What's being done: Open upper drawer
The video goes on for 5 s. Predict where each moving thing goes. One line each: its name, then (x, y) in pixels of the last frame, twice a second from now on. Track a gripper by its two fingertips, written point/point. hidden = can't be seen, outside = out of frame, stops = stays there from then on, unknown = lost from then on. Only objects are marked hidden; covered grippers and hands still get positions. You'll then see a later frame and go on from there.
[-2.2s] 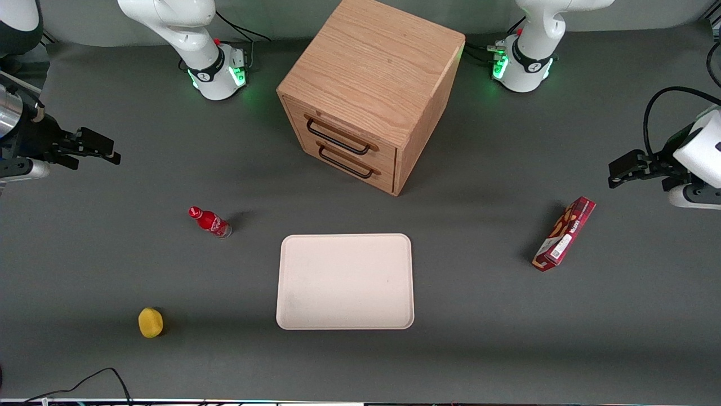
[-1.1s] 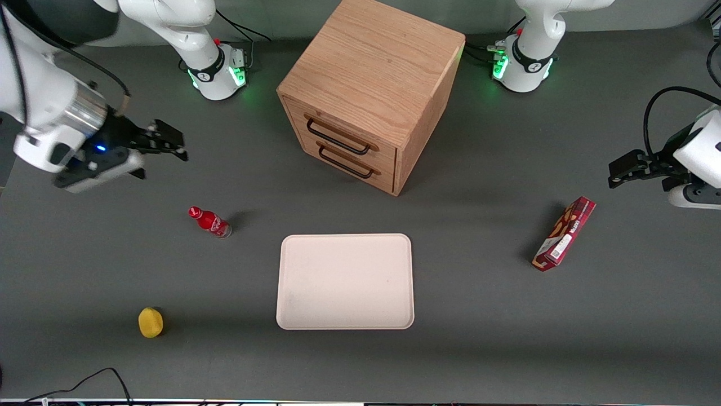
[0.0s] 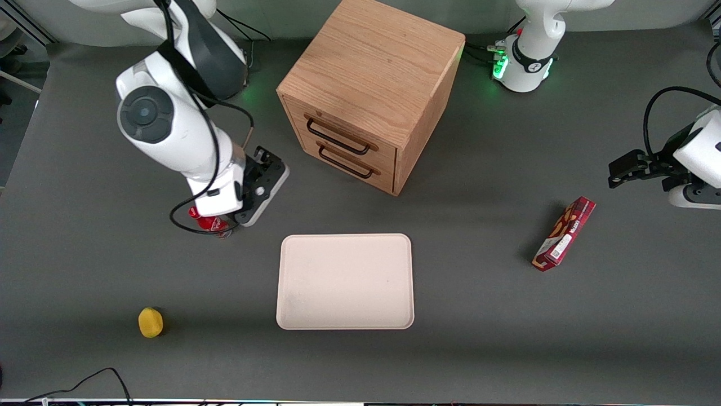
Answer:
gripper: (252, 211)/(276, 178) (273, 195)/(294, 161) (277, 192)/(296, 159) (295, 177)/(312, 144) (308, 172)/(327, 142) (315, 171)/(335, 142) (320, 166)/(339, 137) (325, 163)/(343, 134) (323, 166)/(341, 136) (323, 170)/(341, 141) (323, 174)/(341, 144)

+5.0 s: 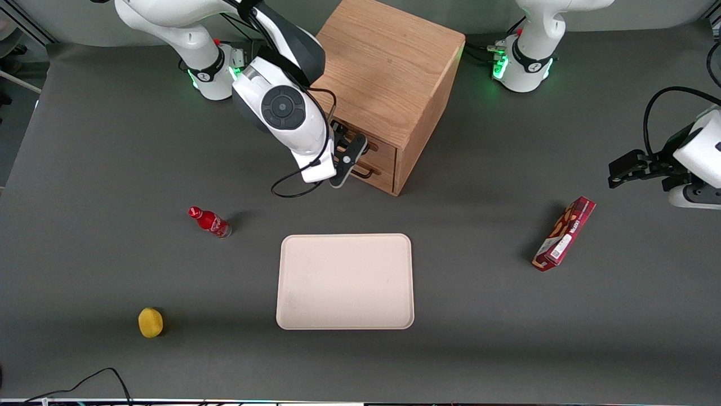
wooden upper drawer with black handle: (363, 96) (363, 96) (359, 102) (353, 112) (347, 122) (342, 131) (335, 142) (331, 149) (326, 156) (322, 163) (317, 172)
gripper: (323, 174)/(341, 144) (323, 175)/(341, 146) (319, 188)/(337, 159) (312, 199)/(331, 169) (304, 207)/(323, 177) (296, 219)/(315, 189) (287, 227)/(306, 196) (277, 235)/(296, 204) (272, 242)/(292, 211) (267, 249)/(287, 219) (258, 259)/(279, 228)

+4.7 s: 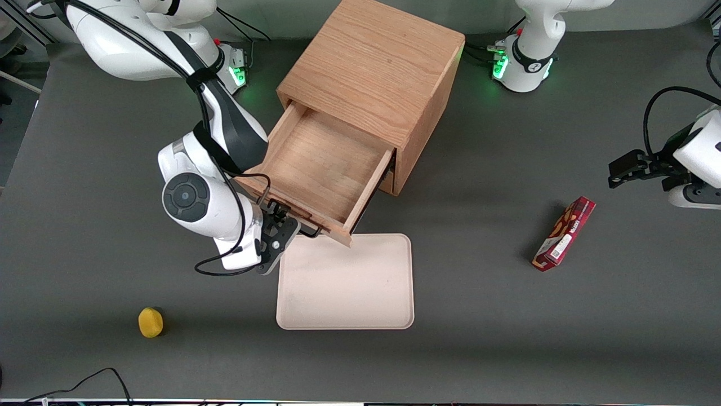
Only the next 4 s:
gripper: (264, 253)/(285, 223) (252, 263)/(273, 232) (248, 264)/(269, 232) (249, 259)/(270, 226) (231, 247)/(254, 212) (146, 221)/(178, 188) (86, 172)/(125, 152) (80, 157)/(120, 144) (91, 171)/(132, 167)

